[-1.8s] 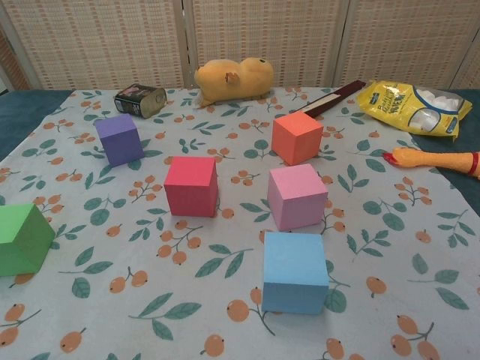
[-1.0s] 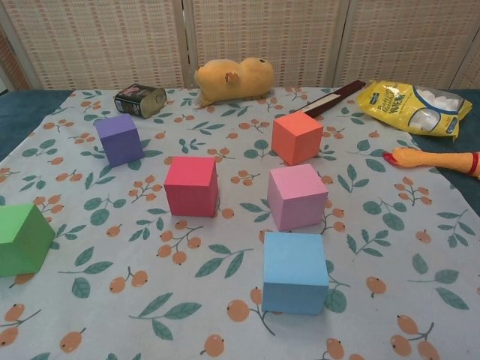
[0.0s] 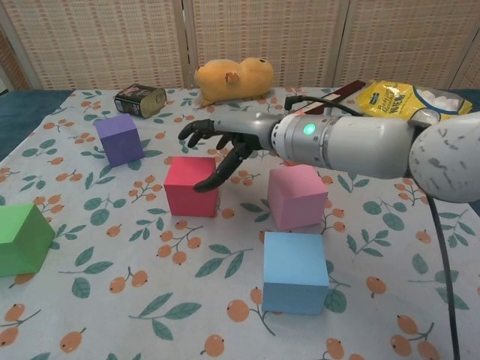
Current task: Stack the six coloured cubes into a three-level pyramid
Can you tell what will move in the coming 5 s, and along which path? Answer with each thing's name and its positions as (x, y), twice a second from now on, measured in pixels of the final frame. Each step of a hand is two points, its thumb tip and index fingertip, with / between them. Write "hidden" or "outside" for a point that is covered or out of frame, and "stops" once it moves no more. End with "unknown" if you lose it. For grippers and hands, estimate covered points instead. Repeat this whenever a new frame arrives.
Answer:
red cube: (192, 186) (193, 185) (197, 175) (203, 166) (199, 168) stops
purple cube: (120, 139) (120, 139) (120, 139) (120, 139) (120, 139) (120, 139) (120, 139) (120, 139) (119, 139) (120, 137) (138, 148)
left robot hand: outside outside outside outside outside (25, 110)/(51, 78) (71, 118)/(91, 84) (108, 135)/(127, 102) (112, 144)/(125, 116) (109, 144)/(126, 112) (122, 156)/(149, 120)
right robot hand: (195, 188)/(179, 138) (184, 195)/(172, 149) (196, 192)/(177, 149) (199, 180)/(187, 139) (193, 184)/(176, 125) (308, 120)/(280, 40) (417, 39)/(394, 2) (472, 57)/(452, 5) (478, 102)/(461, 17) (478, 105)/(473, 18) outside

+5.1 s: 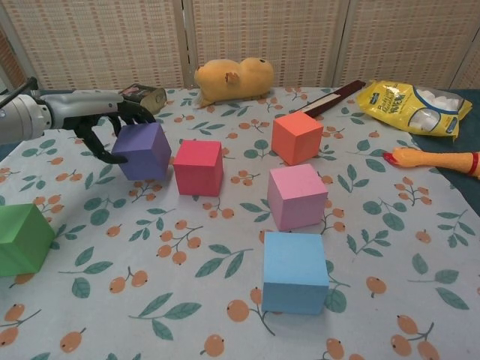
purple cube: (143, 151) (152, 155) (156, 160) (158, 164) (159, 165) stops
left robot hand: (126, 160)/(155, 123) (139, 164)/(166, 128) (144, 169)/(171, 133) (147, 172)/(174, 138) (149, 175)/(177, 139) (149, 175)/(180, 137) (149, 172)/(179, 138) (150, 172)/(178, 141) (152, 173)/(180, 141) (152, 175)/(181, 141) (139, 171)/(171, 132)

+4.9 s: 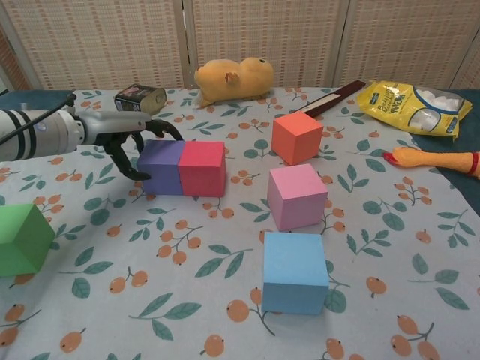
pink cube: (297, 196) (297, 196) (297, 196) (297, 196) (297, 196) (269, 173) (256, 169) (244, 167) (240, 170) stops
left robot hand: (150, 177)/(182, 140) (95, 146)/(125, 100) (24, 164)/(60, 120) (18, 169)/(55, 124) (19, 169)/(58, 124) (15, 167)/(53, 120) (15, 167)/(54, 120) (15, 167)/(54, 120) (12, 171)/(51, 123) stops
right robot hand: outside outside (432, 198)/(371, 108) (334, 204)/(287, 133) (304, 214)/(269, 159) (267, 185)/(251, 145) (253, 181)/(238, 141) (240, 178)/(227, 138) (237, 183)/(222, 131) (241, 181)/(225, 125) (242, 178)/(226, 129)

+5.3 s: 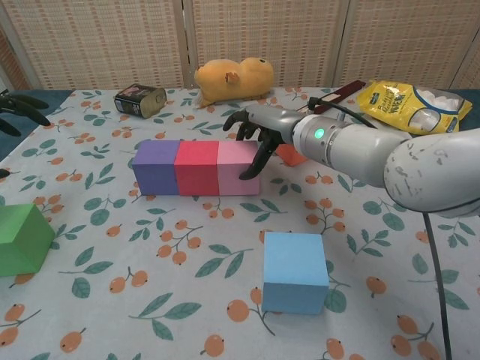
left robot hand: (9, 173)/(49, 124) (9, 174)/(49, 126) (9, 176)/(50, 127) (9, 177)/(50, 128) (10, 178)/(50, 129) (10, 178)/(50, 130) (8, 180)/(49, 131) (5, 181)/(45, 131) (0, 184)/(38, 131) outside (1, 214)/(13, 166)
right robot hand: (240, 177)/(224, 129) (237, 179)/(222, 131) (235, 180)/(221, 134) (234, 180)/(220, 135) (232, 178)/(218, 135) (231, 179)/(217, 135) (228, 180)/(215, 130) (231, 168)/(216, 109) (297, 138)/(278, 68) (428, 116)/(400, 34) (448, 131)/(412, 44)

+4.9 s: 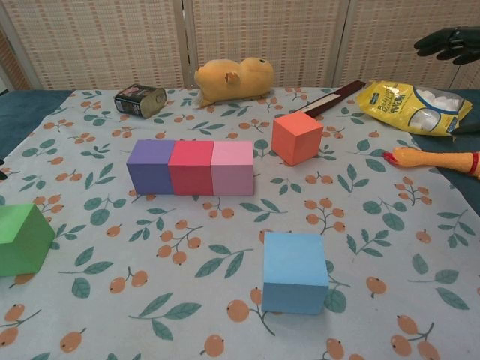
left robot hand: (0, 225)/(6, 178) (4, 171)/(43, 118) (78, 159)/(109, 116) (116, 163)/(144, 122) (135, 169)/(164, 133) (141, 170)/(168, 139) (143, 171)/(167, 141) (143, 170)/(167, 140) (145, 171)/(169, 141) stops
right robot hand: (450, 131)/(415, 46) (440, 130)/(402, 39) (460, 117)/(425, 22) (469, 119)/(438, 26) (467, 129)/(437, 39) (472, 130)/(442, 42) (471, 134)/(441, 46) (473, 134)/(443, 46) (477, 134)/(447, 46) stops

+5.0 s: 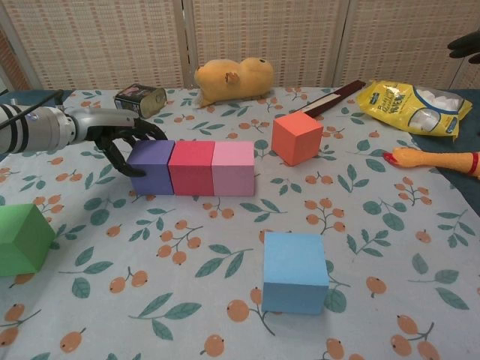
left robot hand: (145, 174)/(167, 141) (147, 173)/(170, 141) (149, 175)/(174, 141) (130, 168)/(157, 125) (110, 160)/(136, 116) (127, 158)/(151, 117) (133, 162)/(160, 122) (115, 150)/(139, 106) (34, 156)/(61, 114) (0, 207)/(19, 161) (0, 225)/(10, 179)
right robot hand: (478, 135)/(449, 47) (478, 134)/(451, 46) (478, 133)/(454, 45) (478, 128)/(458, 40) (478, 124)/(462, 36) (478, 124)/(467, 34) (478, 125)/(469, 37) (478, 119)/(478, 30) outside outside outside

